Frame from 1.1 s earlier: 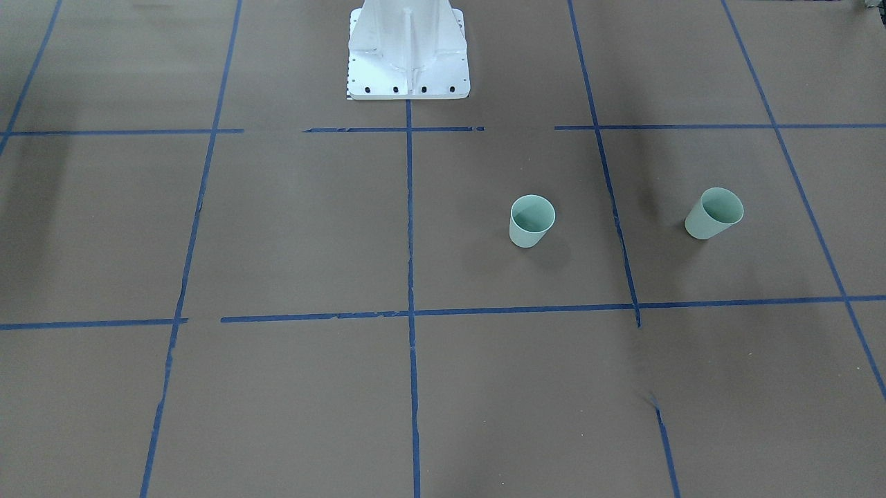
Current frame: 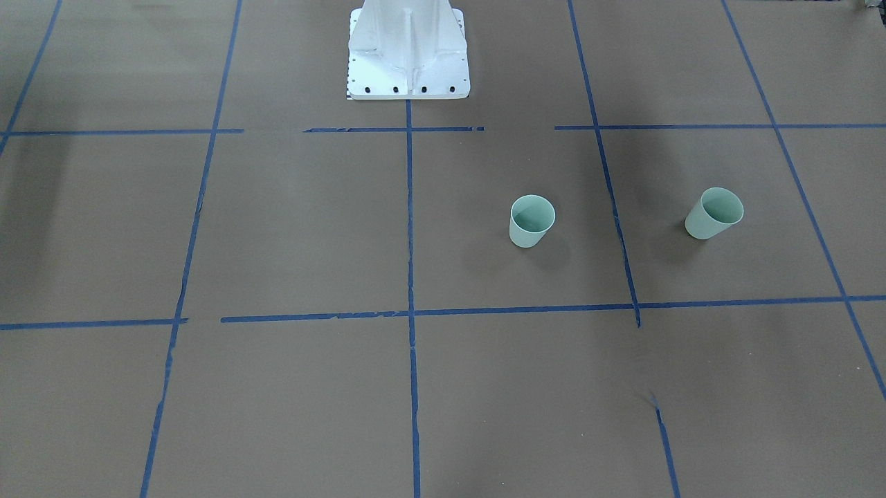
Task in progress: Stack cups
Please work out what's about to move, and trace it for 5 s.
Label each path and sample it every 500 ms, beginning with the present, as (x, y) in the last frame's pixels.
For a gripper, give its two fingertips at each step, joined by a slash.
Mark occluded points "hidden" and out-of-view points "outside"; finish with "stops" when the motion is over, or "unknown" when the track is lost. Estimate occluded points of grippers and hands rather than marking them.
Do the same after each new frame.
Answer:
mint green cup: (713, 213) (713, 213) (713, 213) (712, 213) (712, 213) (684, 214) (657, 214) (614, 206) (564, 195) (537, 190) (537, 198)
robot's left gripper: outside (853, 210)/(803, 206) (782, 215)/(740, 212) (768, 217)/(728, 217) (734, 211)/(725, 211) (723, 208)/(721, 208) (687, 210)/(685, 210) (608, 205)/(606, 205) (556, 187)/(555, 188) stops

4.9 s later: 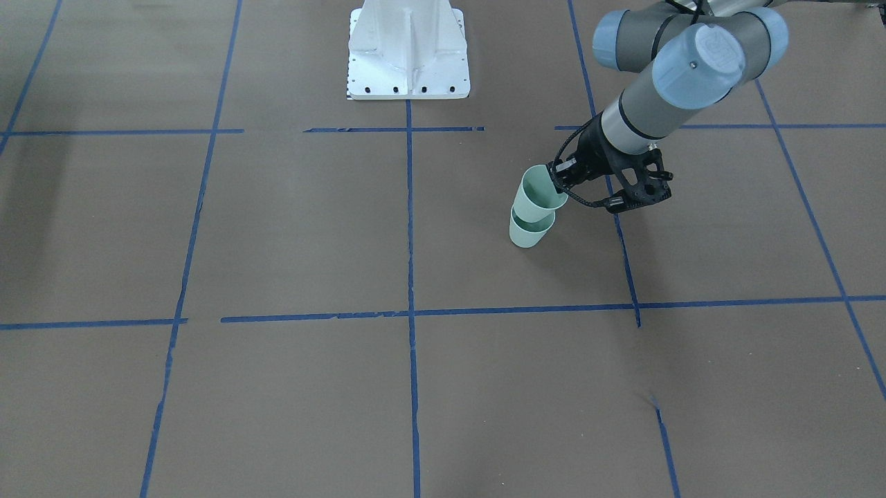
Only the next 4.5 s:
mint green cup: (539, 194) (535, 209) stops
robot's left gripper: (559, 190)/(557, 190) (562, 195)/(560, 195) (577, 192)/(550, 198) (627, 197)/(582, 206) (782, 214)/(730, 211) outside/(876, 172) outside stops

